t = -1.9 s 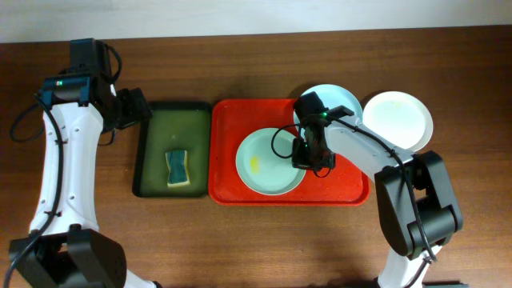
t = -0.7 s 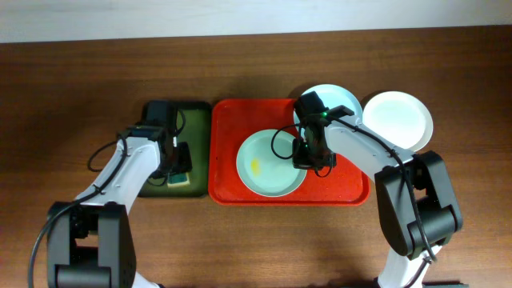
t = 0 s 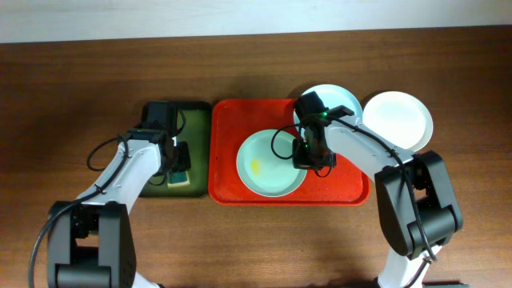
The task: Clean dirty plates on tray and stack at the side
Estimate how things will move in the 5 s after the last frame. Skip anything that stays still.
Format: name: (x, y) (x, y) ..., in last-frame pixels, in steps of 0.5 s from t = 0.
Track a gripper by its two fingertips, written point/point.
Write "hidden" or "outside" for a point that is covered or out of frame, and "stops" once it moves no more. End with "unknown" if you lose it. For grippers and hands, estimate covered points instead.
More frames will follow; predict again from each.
green and yellow sponge: (178, 168) (178, 168) (179, 168) (170, 137) (168, 131) (168, 132) (171, 140) (174, 147) (175, 145) stops
pale green plate: (271, 162) (271, 162) (271, 162) (271, 162) (262, 164) (256, 164) (259, 164) (263, 164) (263, 162) (263, 156) (259, 156)
robot's left gripper: (166, 166)/(181, 163) (167, 168)/(180, 166) (177, 171)/(180, 170) (164, 133)/(164, 133) (164, 134)/(164, 134) (164, 135)/(164, 135) (164, 138)/(164, 138) (169, 146)/(169, 146) stops
robot's right gripper: (307, 166)/(307, 166) (307, 166)/(307, 166) (307, 166)/(307, 166) (306, 166)/(307, 166) (299, 166)/(299, 166) (291, 162)/(291, 162) (296, 166)/(297, 166) (298, 165)/(302, 165) (294, 162)/(306, 164) (300, 159)/(300, 159) (294, 163)/(294, 163)

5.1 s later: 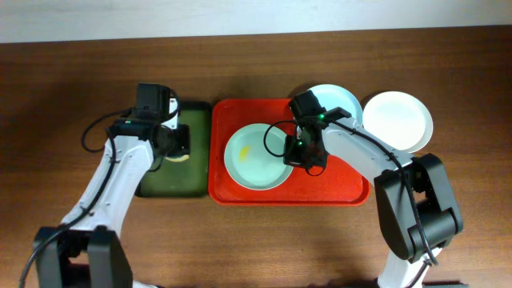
green and yellow sponge: (178, 144) (226, 154) (229, 154) (230, 159) (238, 159) (235, 161) (239, 153) (237, 156) (228, 157) (234, 159) (235, 167)
pale green plate: (258, 157) (254, 160) (250, 165) (250, 166) (252, 164) stops
robot's left gripper: (177, 143)/(177, 143) (227, 153)/(227, 153) (230, 155)/(230, 155) (231, 159)/(231, 159) (246, 160)/(246, 160) (235, 154)/(235, 154) (253, 171)/(253, 171) (230, 152)/(230, 152) (242, 161)/(242, 161) (231, 160)/(231, 160) (232, 143)/(232, 143)

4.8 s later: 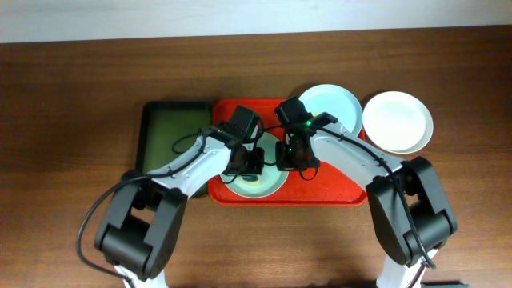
green and yellow sponge: (251, 168) (203, 166) (177, 166) stops
pale green plate: (254, 164) (253, 164) (252, 164) (252, 164) (251, 164) (252, 164) (247, 151) (218, 113) (181, 99) (181, 81) (184, 66)
robot's left gripper: (255, 167)/(255, 167) (172, 154)/(172, 154) (175, 168)/(181, 168) (101, 130)/(141, 114) (88, 135)/(127, 115) stops
robot's right gripper: (289, 166)/(289, 166) (288, 165)/(289, 165) (288, 165)/(288, 165) (287, 165)/(288, 165) (287, 165)/(290, 165) (286, 165)/(292, 165) (289, 167)/(289, 167) (246, 110)/(246, 110) (214, 87)/(214, 87) (213, 74)/(213, 74) (214, 74)/(214, 74)

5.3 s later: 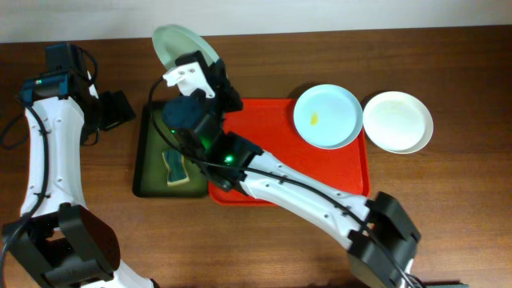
pale green plate: (188, 58) (234, 69) (302, 88) (348, 103) (395, 117) stops
light blue plate: (328, 116) (328, 116) (327, 116) (327, 116) (326, 116) (324, 116) (323, 116) (300, 137) (290, 143) (285, 143) (272, 150)
robot's right gripper: (219, 62)/(219, 62) (249, 91)/(249, 91) (444, 109)/(444, 109) (444, 137)/(444, 137) (404, 132)/(426, 146) (338, 120)/(360, 122) (347, 132)/(356, 133) (322, 160)/(325, 160) (320, 139)/(331, 141) (321, 142)/(321, 142) (300, 144)/(304, 142)

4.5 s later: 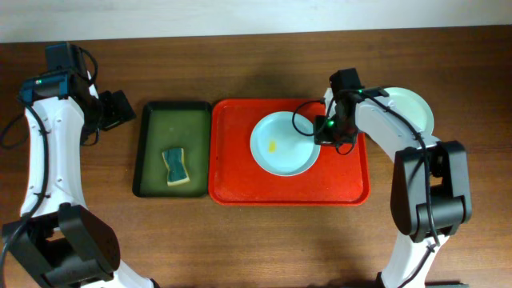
light blue plate: (285, 143) (271, 151) stops
robot's left gripper: (88, 135)/(127, 116) (88, 135)/(127, 116) (88, 135)/(127, 116) (88, 135)/(127, 116) (88, 135)/(127, 116) (135, 160)/(162, 147) (167, 166)/(176, 163) (164, 166)/(176, 162) (167, 169)/(178, 166) (170, 168)/(181, 165) (176, 172)/(176, 172)
robot's right gripper: (320, 142)/(321, 143) (299, 144)/(306, 142) (300, 150)/(316, 148) (306, 154)/(306, 154) (305, 151)/(305, 151) (305, 152)/(305, 152) (305, 152)/(305, 152) (305, 152)/(306, 152) (305, 152)/(306, 152) (305, 152)/(306, 152) (294, 151)/(316, 152)

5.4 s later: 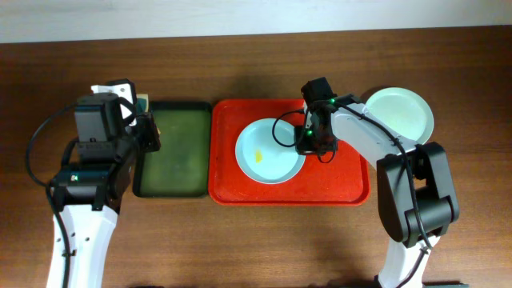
green and yellow sponge: (146, 117) (158, 128) (163, 133) (168, 136) (173, 139) (192, 141) (224, 154) (234, 158) (246, 160) (240, 149) (238, 160)
light blue plate: (270, 150) (266, 151) (262, 153) (255, 158) (256, 160) stops
robot's left gripper: (140, 119)/(140, 119) (156, 128)/(156, 128) (161, 132)/(161, 132) (167, 131)/(167, 131) (169, 131)/(169, 131) (190, 139)/(190, 139) (225, 151)/(225, 151) (235, 160)/(235, 160) (244, 163)/(244, 163) (242, 148)/(242, 148) (239, 160)/(239, 160)
robot's right gripper: (303, 152)/(306, 152) (297, 153)/(303, 153) (299, 152)/(299, 152) (286, 158)/(287, 158) (294, 161)/(294, 161) (284, 161)/(289, 162) (287, 161)/(287, 161) stops

